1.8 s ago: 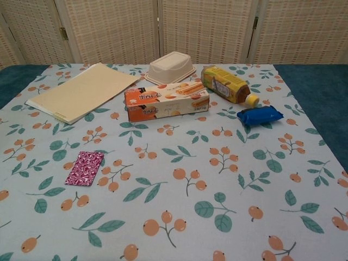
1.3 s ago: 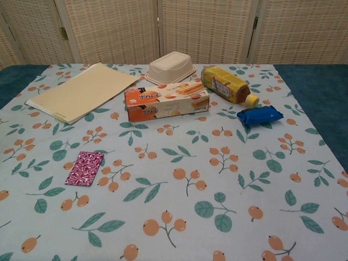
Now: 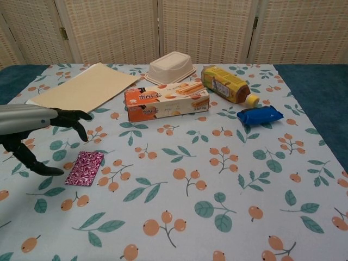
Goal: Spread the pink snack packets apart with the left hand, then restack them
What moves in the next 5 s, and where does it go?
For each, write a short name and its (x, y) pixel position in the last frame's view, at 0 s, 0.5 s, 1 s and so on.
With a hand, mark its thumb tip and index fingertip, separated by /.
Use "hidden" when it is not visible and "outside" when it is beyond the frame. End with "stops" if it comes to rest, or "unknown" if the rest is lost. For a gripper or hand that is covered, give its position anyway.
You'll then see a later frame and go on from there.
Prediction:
pink patterned snack packet: (85, 169) (85, 169) (85, 169) (82, 168) (69, 168) (57, 169) (57, 169) (55, 169) (41, 170) (30, 172) (29, 172)
pink patterned snack packet: (85, 169) (85, 169) (85, 169) (83, 169) (77, 169) (71, 169) (71, 169) (70, 169) (55, 169) (43, 170) (42, 170)
five-fingered robot hand: (63, 172)/(86, 141) (76, 180)/(87, 154) (85, 187)/(93, 163) (87, 190)/(94, 166) (71, 189)/(77, 166) (55, 184)/(61, 161) (66, 183)/(72, 160) (80, 191)/(84, 167) (67, 192)/(71, 169) (54, 189)/(59, 166) (43, 190)/(48, 167)

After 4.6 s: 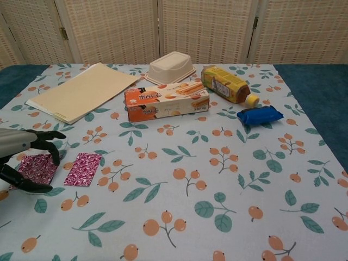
pink patterned snack packet: (29, 172) (29, 172) (15, 174) (15, 174) (13, 174) (11, 174) (11, 174) (10, 172) stops
five-fingered robot hand: (52, 188)/(57, 165) (41, 190)/(45, 168) (21, 189)/(24, 168) (17, 198)/(22, 175) (8, 201)/(13, 179) (5, 205)/(12, 180) (9, 213)/(17, 186) (4, 212)/(9, 185) (12, 194)/(19, 165) (43, 179)/(67, 140) (66, 189)/(91, 148)

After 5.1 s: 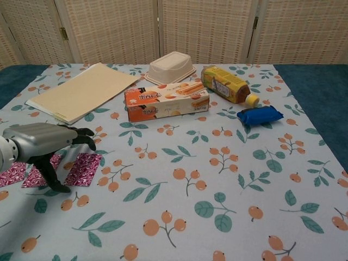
pink patterned snack packet: (83, 170) (83, 170) (83, 170) (83, 169) (52, 149) (11, 160) (11, 162) (11, 164) (11, 166) (11, 169) (11, 169)
five-fingered robot hand: (70, 191)/(95, 150) (75, 188)/(94, 153) (76, 189)/(94, 154) (76, 187)/(94, 152) (42, 164)/(57, 134) (0, 174)/(14, 147) (0, 177)/(14, 149) (0, 179)/(13, 151) (0, 183)/(14, 151) (2, 185)/(19, 147) (13, 184)/(34, 142)

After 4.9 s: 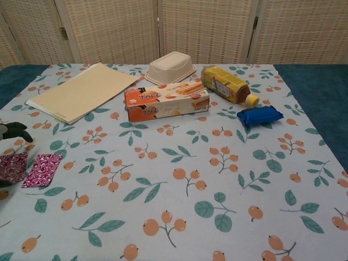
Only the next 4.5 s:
pink patterned snack packet: (42, 170) (42, 170) (42, 170) (42, 170) (42, 167) (23, 162) (11, 162) (11, 165) stops
five-fingered robot hand: (10, 184)/(32, 141) (23, 187)/(42, 147) (34, 190)/(52, 151) (36, 189)/(53, 154) (33, 185)/(47, 152) (13, 178)/(26, 148) (0, 178)/(13, 148) (0, 181)/(11, 150) (0, 183)/(10, 150) (0, 184)/(13, 150)

